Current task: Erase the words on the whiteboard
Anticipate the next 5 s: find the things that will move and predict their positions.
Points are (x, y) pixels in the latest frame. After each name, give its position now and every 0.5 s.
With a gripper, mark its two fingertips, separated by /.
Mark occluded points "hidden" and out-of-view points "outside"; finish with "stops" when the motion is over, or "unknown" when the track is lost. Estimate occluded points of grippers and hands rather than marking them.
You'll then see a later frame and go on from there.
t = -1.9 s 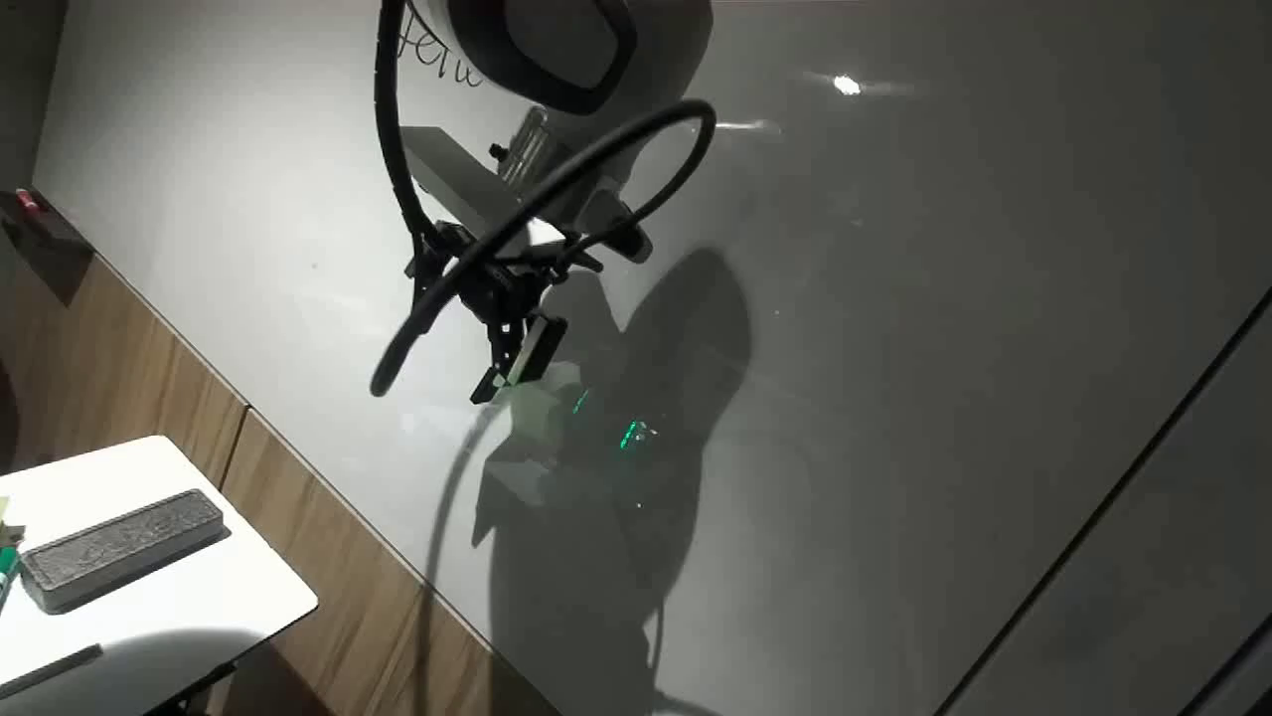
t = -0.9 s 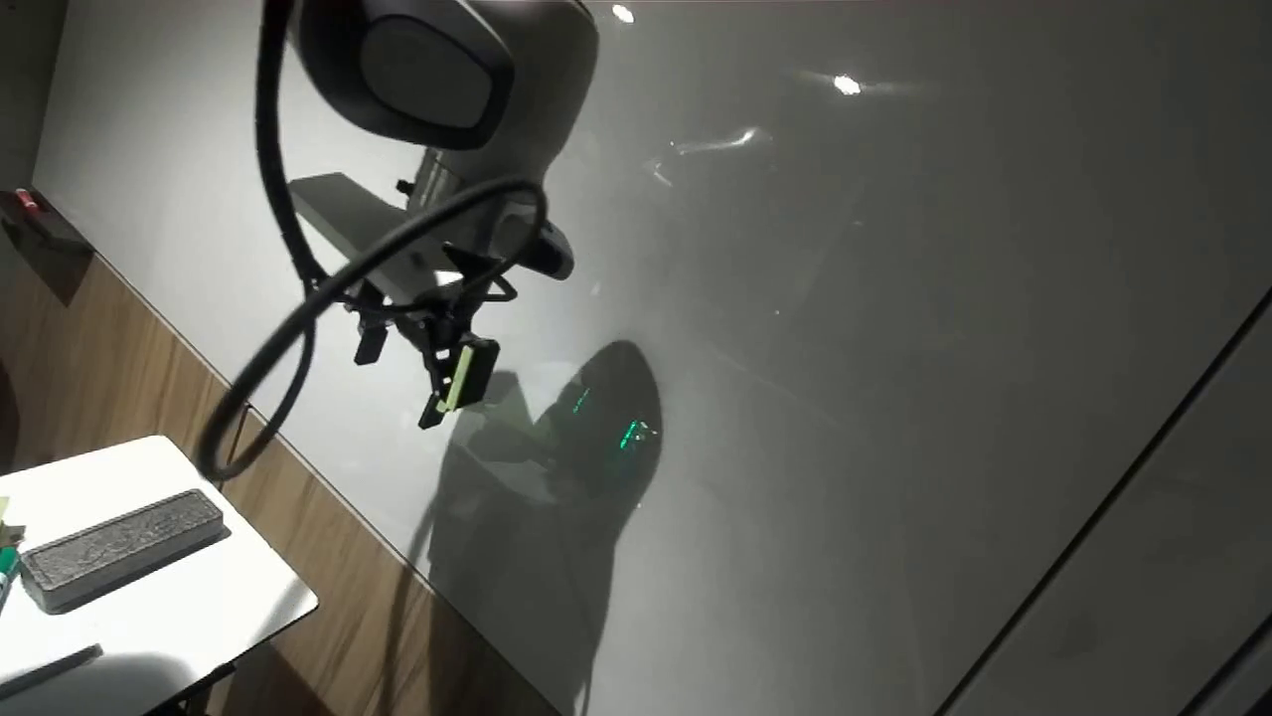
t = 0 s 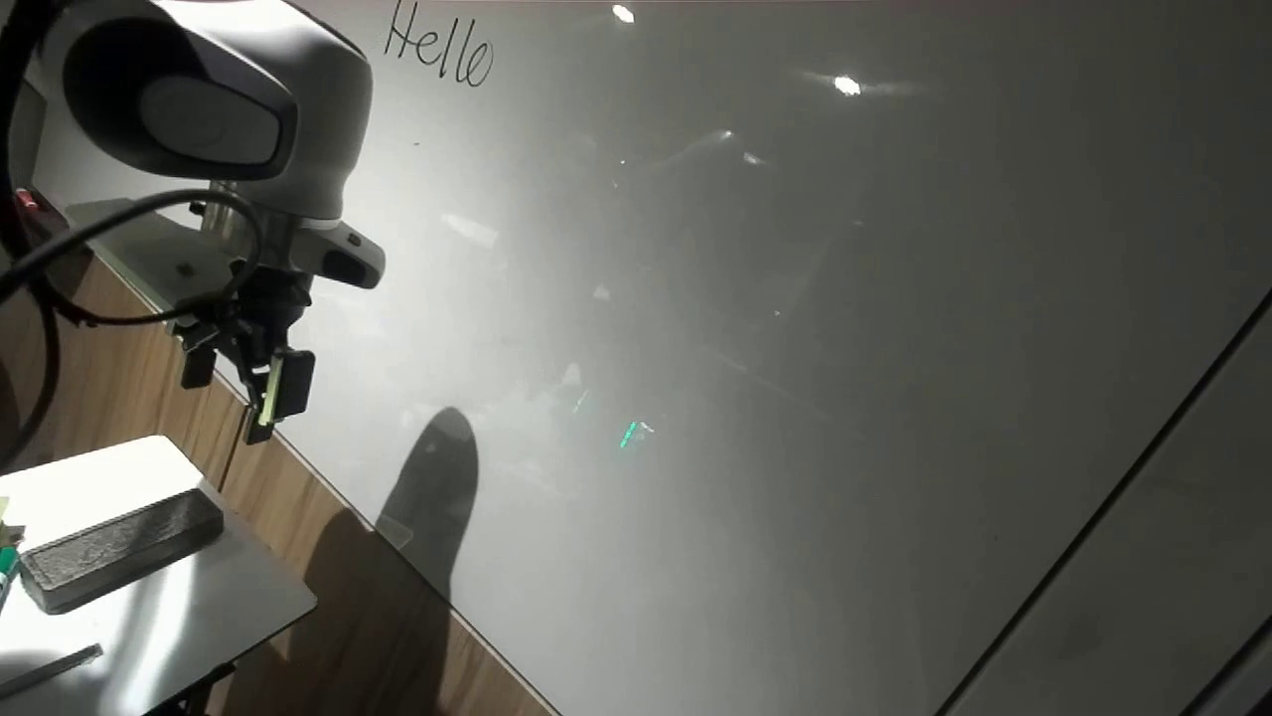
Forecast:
dark gray whiteboard eraser: (121, 551) (121, 551) (121, 551) (123, 553) (153, 529) (232, 426) (332, 275) (404, 163) (425, 134) (440, 98) (455, 62)
gripper: (253, 441)/(194, 392) (182, 493)/(123, 448) (160, 543)/(97, 500) (168, 564)/(108, 521) (172, 557)/(136, 531) (264, 437)/(230, 415) (367, 268)/(333, 250) (430, 165)/(396, 151) (444, 141)/(412, 127) (472, 108)/(439, 96) (514, 53)/(481, 43)

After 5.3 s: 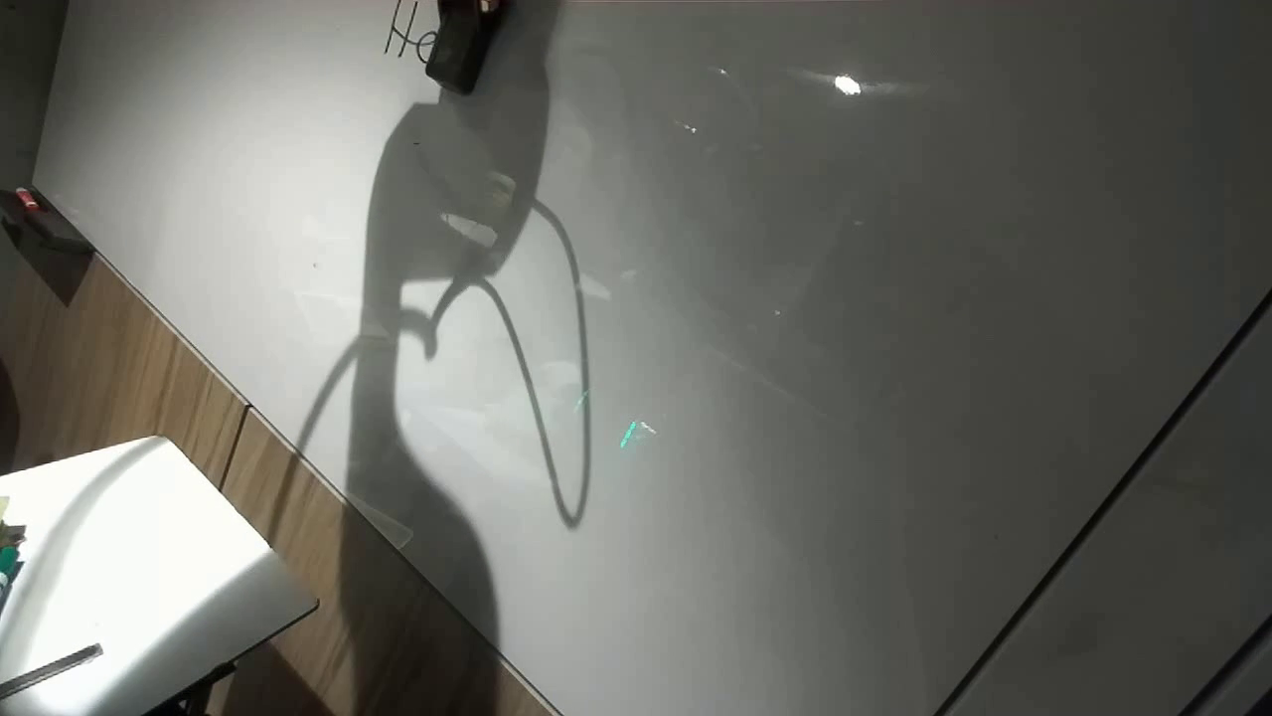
dark gray whiteboard eraser: (465, 38) (434, 34) (402, 30) (396, 32) (438, 43) (459, 56) (472, 70) (480, 83) (414, 76) (389, 73) (359, 45)
gripper: (482, 36)/(449, 25) (391, 14)/outside (396, 28)/(364, 13) (408, 31)/(376, 17) (457, 41)/(425, 32) (511, 65)/(478, 58) (536, 79)/(501, 73) (503, 82)/(469, 75) (429, 76)/(395, 67) (415, 79)/(381, 70) (362, 33)/(326, 23)

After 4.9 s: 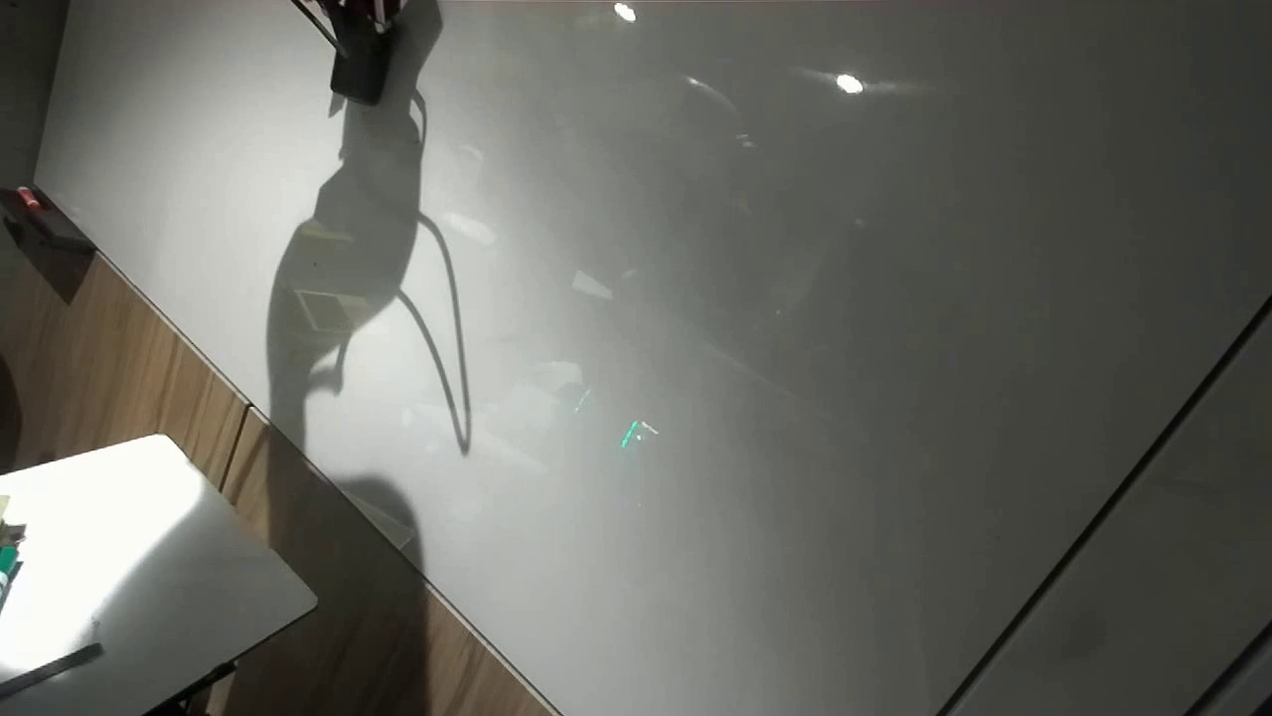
dark gray whiteboard eraser: (364, 52) (332, 8) (340, 13) (375, 20) (420, 55) (466, 89) (335, 248) (210, 404) (159, 494) (132, 528) (138, 532)
gripper: (377, 49)/(343, 40) outside (357, 6)/outside (392, 9)/(358, 5) (442, 16)/(408, 16) (489, 78)/(454, 78) (345, 246)/(305, 238) (251, 399)/(210, 385) (189, 505)/(149, 483) (172, 531)/(134, 508) (200, 519)/(135, 481)

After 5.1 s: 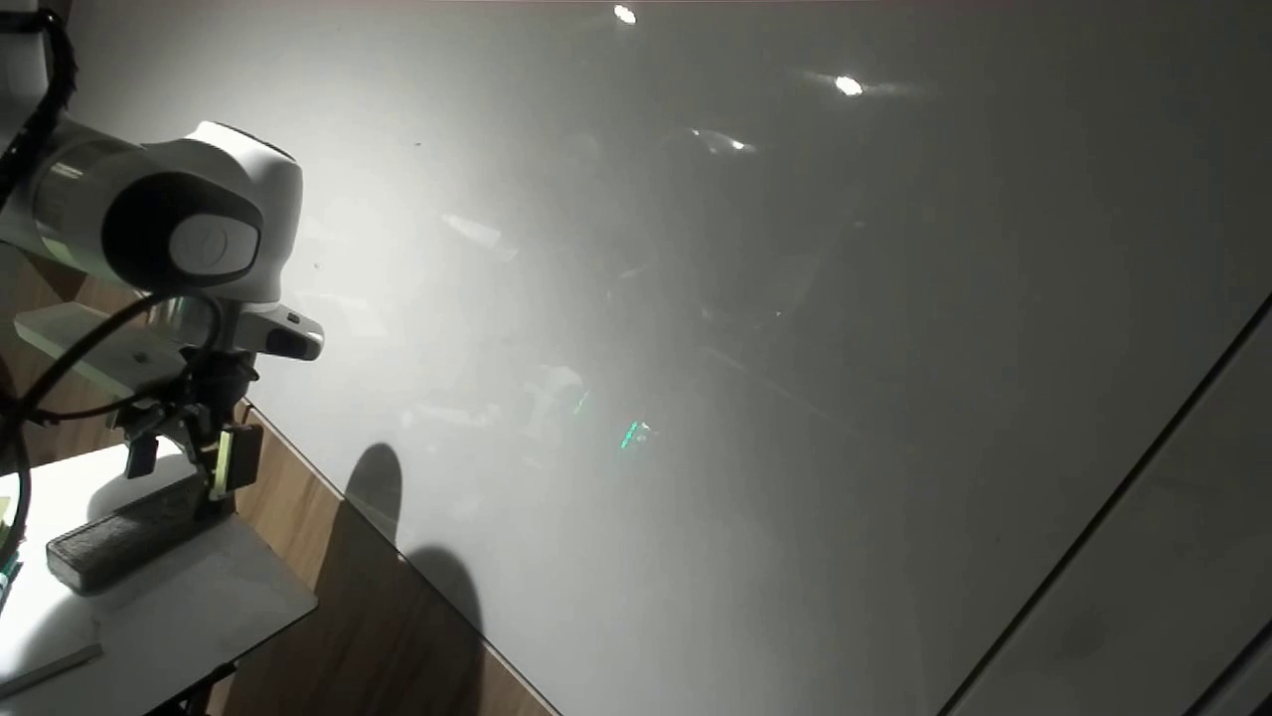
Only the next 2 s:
gripper: (204, 517)/(138, 479) (252, 429)/(184, 395) (229, 324)/(143, 285) (210, 241)/(107, 193) (207, 245)/(104, 196)

